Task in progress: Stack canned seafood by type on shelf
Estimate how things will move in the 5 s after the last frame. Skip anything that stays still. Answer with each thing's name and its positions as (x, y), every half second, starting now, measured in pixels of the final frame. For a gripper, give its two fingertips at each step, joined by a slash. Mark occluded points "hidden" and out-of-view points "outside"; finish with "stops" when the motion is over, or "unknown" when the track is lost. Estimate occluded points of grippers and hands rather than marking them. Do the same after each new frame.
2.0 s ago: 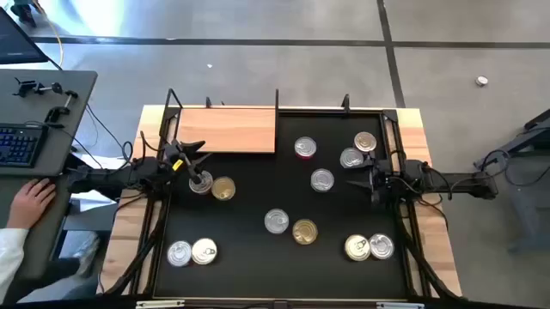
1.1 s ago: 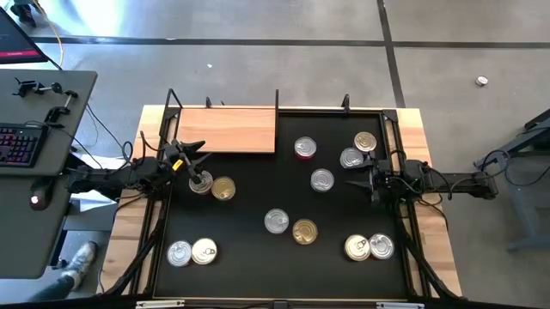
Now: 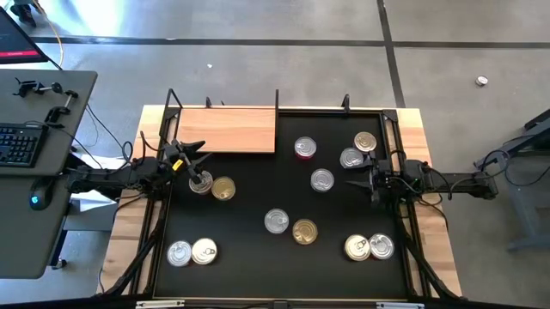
gold can: (223, 188) (223, 188) (223, 188) (223, 188) (223, 188) (223, 188) (223, 188) (224, 188) (230, 183) (240, 190) (244, 193)
left gripper: (205, 142)/(212, 153) (205, 142)/(212, 153) (205, 142)/(212, 153) (222, 149)/(221, 166) (251, 181)/(248, 198) (265, 193)/(262, 213) (241, 194)/(248, 211) (218, 188)/(237, 197) (219, 183)/(242, 188) (229, 187)/(251, 195) (233, 189)/(255, 198)

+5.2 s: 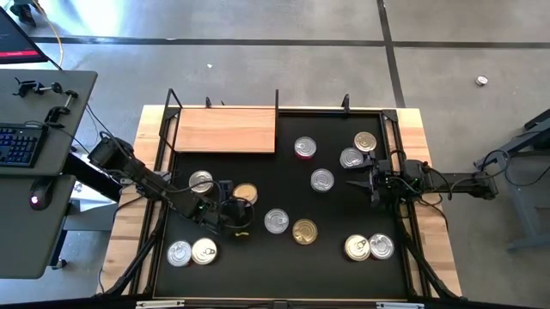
gold can: (245, 194) (244, 193) (245, 194) (247, 192) (245, 190) (245, 178) (250, 144) (256, 126) (259, 121) stops
left gripper: (234, 189)/(256, 198) (233, 189)/(255, 198) (235, 188)/(257, 199) (237, 187)/(258, 197) (234, 186)/(256, 195) (233, 175)/(256, 183) (241, 140)/(260, 151) (248, 119)/(265, 134) (251, 114)/(268, 130) (250, 114)/(267, 131) (235, 134)/(249, 151)

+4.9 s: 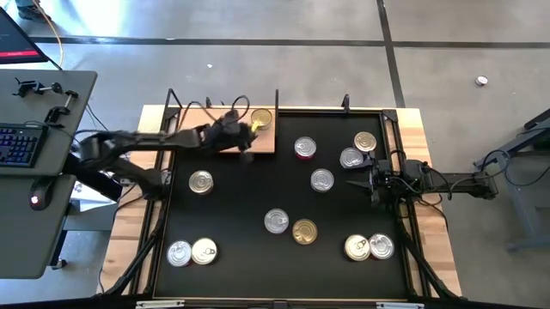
pale gold pull-tab can: (201, 182) (201, 182) (207, 183) (213, 184) (218, 185) (221, 185) (226, 182) stops
left gripper: (245, 118)/(260, 136) (209, 176)/(222, 194) (206, 180)/(222, 195) (206, 180)/(226, 192) (207, 180)/(229, 191) (211, 179)/(232, 191) (214, 177)/(236, 189) stops

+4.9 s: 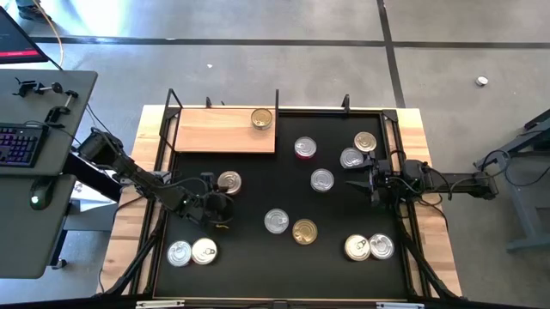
pale gold pull-tab can: (229, 183) (229, 182) (234, 185) (238, 185) (242, 179) (237, 158) (232, 137) (228, 121) stops
left gripper: (217, 179)/(239, 190) (218, 178)/(239, 189) (223, 180)/(243, 192) (227, 180)/(247, 193) (230, 175)/(250, 187) (226, 153)/(246, 166) (222, 132)/(241, 144) (221, 118)/(238, 130) (228, 137)/(240, 147) (236, 157)/(242, 164) (242, 174)/(243, 178)

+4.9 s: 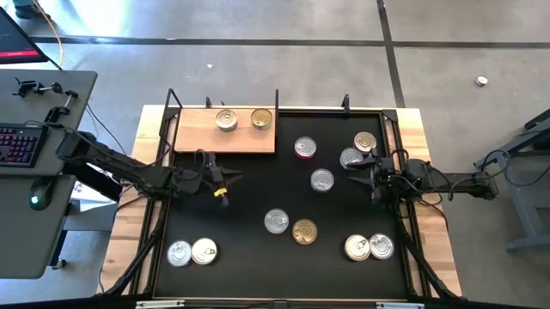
silver can: (276, 221) (276, 221) (276, 221) (276, 221) (263, 221) (251, 222) (252, 222) (239, 202) (234, 194) (228, 187) (220, 174)
left gripper: (242, 173)/(243, 177) (243, 181)/(244, 185) (244, 189)/(245, 192) (246, 197)/(246, 200) (243, 198)/(242, 208) (240, 200)/(237, 216) (257, 211)/(244, 230) (245, 192)/(235, 211) (231, 186)/(238, 202) (219, 181)/(238, 193) (209, 172)/(230, 177)
right gripper: (346, 165)/(346, 178) (326, 180)/(327, 192) (306, 196)/(309, 207) (285, 211)/(290, 221) (281, 200)/(284, 208) (278, 188)/(279, 194) (290, 198)/(292, 203) (291, 201)/(292, 206) (291, 206)/(293, 211) stops

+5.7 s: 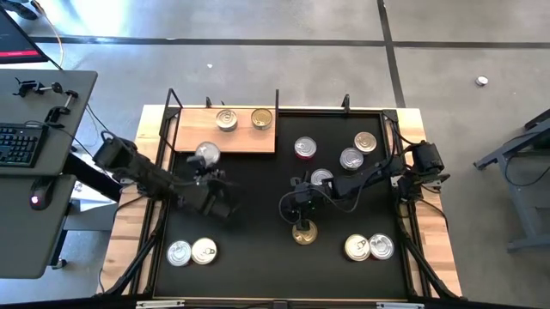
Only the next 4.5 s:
silver can: (207, 155) (205, 135) (197, 124) stops
left gripper: (196, 159)/(218, 155) (194, 136)/(216, 136) (187, 120)/(207, 129) (184, 117)/(209, 128) (209, 134)/(227, 146) (239, 176)/(240, 184) (227, 200)/(224, 212) (225, 193)/(224, 202) (225, 190)/(225, 196) (227, 191)/(227, 197)
right gripper: (292, 210)/(294, 215) (292, 210)/(294, 215) (292, 210)/(294, 215) (290, 209)/(292, 214) (276, 194)/(278, 200) (265, 187)/(265, 193) (273, 201)/(272, 213) (275, 209)/(280, 219) (282, 216)/(292, 224) (289, 220)/(302, 224)

